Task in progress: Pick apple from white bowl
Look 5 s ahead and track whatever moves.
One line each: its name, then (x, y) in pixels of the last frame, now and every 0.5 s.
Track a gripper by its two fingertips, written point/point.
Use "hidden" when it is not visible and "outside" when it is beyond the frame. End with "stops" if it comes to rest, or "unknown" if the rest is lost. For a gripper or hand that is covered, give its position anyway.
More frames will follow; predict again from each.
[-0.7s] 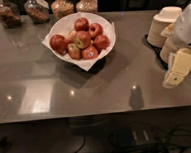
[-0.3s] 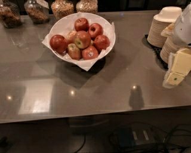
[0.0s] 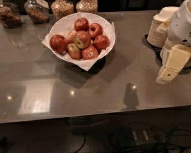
robot gripper with yellow fingers: (161, 82)/(157, 30) (139, 70)/(143, 22) (117, 57)/(129, 16) (100, 47)/(118, 13) (92, 44)/(111, 14) (87, 45)/(105, 17) (80, 47)/(95, 22) (76, 48)/(88, 26) (74, 49)/(85, 29) (73, 49)/(83, 31) (74, 47)/(81, 33)

